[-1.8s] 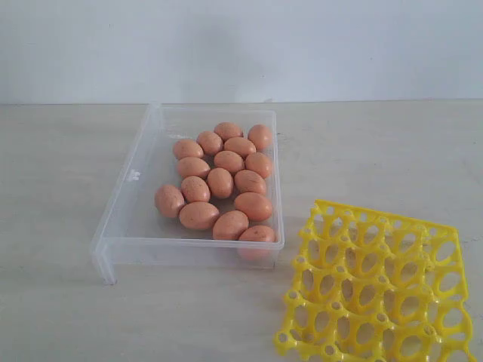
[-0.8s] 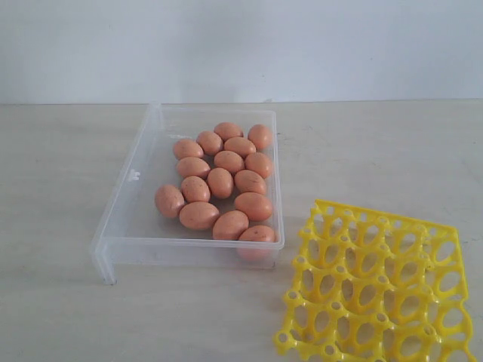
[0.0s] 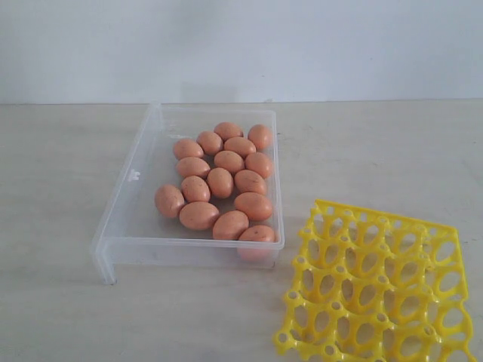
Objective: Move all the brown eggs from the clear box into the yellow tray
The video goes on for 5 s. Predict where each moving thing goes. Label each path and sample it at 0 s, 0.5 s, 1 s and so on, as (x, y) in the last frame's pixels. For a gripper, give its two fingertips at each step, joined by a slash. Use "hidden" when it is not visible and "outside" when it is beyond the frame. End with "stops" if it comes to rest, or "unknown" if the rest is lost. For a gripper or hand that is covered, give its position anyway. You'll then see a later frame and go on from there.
brown egg: (199, 216) (199, 216) (199, 216) (199, 216) (199, 216) (199, 216) (198, 215) (188, 208) hidden hidden hidden
robot's right gripper: outside outside (284, 86)/(285, 86) (196, 209)/(196, 208) (175, 205)/(177, 168) (186, 230)/(187, 195) (193, 233)/(196, 204) (188, 229)/(198, 206) (124, 153)/(148, 136) (353, 72)/(391, 68) (424, 33)/(462, 34)

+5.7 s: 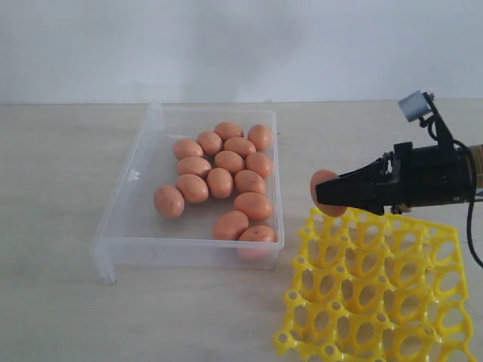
brown egg: (328, 193) (326, 194) (323, 195) (322, 198) (322, 207) (323, 214) (325, 219) stops
robot's right gripper: (318, 191)/(327, 186) (308, 208)/(321, 195) (310, 199)/(325, 186) (311, 202)/(326, 189) (310, 209)/(323, 194) (311, 212)/(326, 194) (302, 158)/(304, 157) (210, 120)/(214, 118) (170, 103)/(172, 97) (370, 151)/(370, 151) (234, 179)/(234, 178)

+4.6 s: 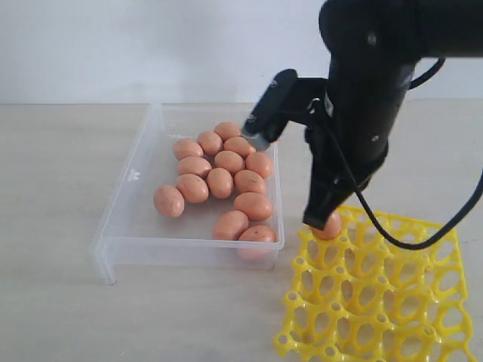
brown egg: (253, 206) (253, 206) (253, 206) (254, 208) (251, 209) (246, 206) (454, 71) (407, 115) (339, 180) (326, 203) (354, 205)
brown egg: (230, 226) (230, 226) (230, 226) (227, 228) (222, 233) stops
robot's right gripper: (342, 187)/(342, 187) (221, 180)/(226, 172) (228, 200)/(238, 176) (230, 191)/(241, 168) (243, 221)/(252, 198) (190, 173)/(209, 156) (295, 73)/(328, 69) (424, 118)/(459, 117) (310, 201)/(331, 187) (318, 196)/(336, 186) (344, 199)/(364, 190)

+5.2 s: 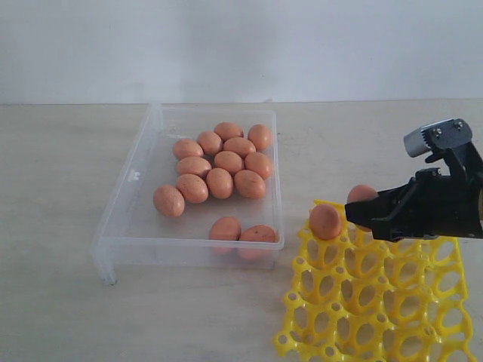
brown egg: (365, 206) (366, 207) (364, 208) (362, 216) (362, 228) stops
robot's right gripper: (349, 209)/(369, 200) (351, 210)/(372, 202) (350, 210)/(371, 202) (348, 212)/(368, 204) (347, 210)/(371, 201) (310, 118)/(311, 118) (185, 107)/(186, 107) (239, 73)/(239, 73) (274, 160)/(275, 160) (215, 171)/(224, 163) (219, 178)/(237, 158)

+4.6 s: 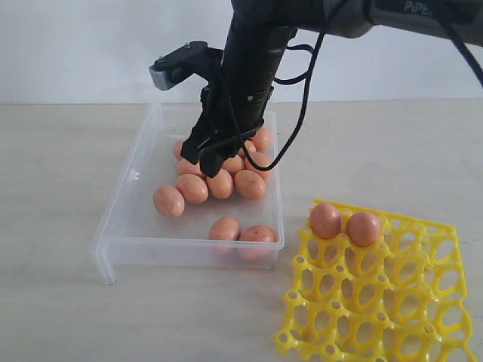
brown egg: (250, 183) (250, 183) (250, 187) (250, 190) (235, 173) (173, 90) hidden hidden (427, 76) (415, 151) (405, 214)
robot's right gripper: (208, 172)/(225, 155) (222, 177)/(240, 157) (228, 189)/(247, 169) (236, 200)/(255, 181) (224, 184)/(244, 170) (146, 89)/(172, 75) (238, 82)/(270, 79) (453, 11)/outside (436, 72)/(471, 76) (403, 180)/(435, 180) (380, 206)/(410, 205)

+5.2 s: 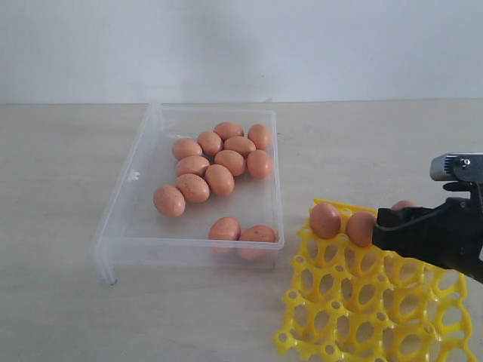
brown egg: (405, 220) (405, 225) hidden (398, 236) stops
brown egg: (220, 179) (220, 179) (220, 179) (220, 179) (220, 179) (220, 179) (220, 179) (221, 179) (224, 178) (223, 173) (218, 162)
brown egg: (169, 201) (169, 201) (169, 201) (169, 201) (169, 201) (169, 201) (169, 201) (168, 201) (168, 201) (164, 205) (157, 213)
robot's right gripper: (382, 215)/(411, 214) (382, 220)/(412, 219) (382, 224)/(415, 224) (390, 150)/(424, 150) (404, 99)/(405, 98) (216, 180)/(232, 170) (201, 162)/(226, 146) (204, 171)/(228, 157) (208, 183)/(230, 169) (209, 186)/(229, 174) (192, 151)/(217, 146)

